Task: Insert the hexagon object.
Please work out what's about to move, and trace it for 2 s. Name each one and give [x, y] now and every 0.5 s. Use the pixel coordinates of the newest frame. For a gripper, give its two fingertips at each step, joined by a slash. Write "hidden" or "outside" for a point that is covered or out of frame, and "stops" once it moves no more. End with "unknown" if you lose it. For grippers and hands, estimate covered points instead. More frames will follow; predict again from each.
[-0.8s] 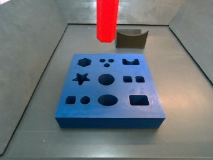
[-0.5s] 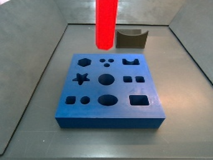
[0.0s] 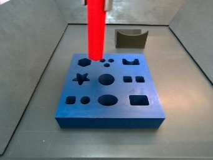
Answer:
red hexagonal peg: [96, 25] [80, 30] [81, 35] [83, 42] [85, 51]
gripper: [106, 8]/[89, 4] [87, 15]/[74, 12] [86, 22]/[74, 18] [88, 27]/[76, 23] [90, 42]/[80, 39]

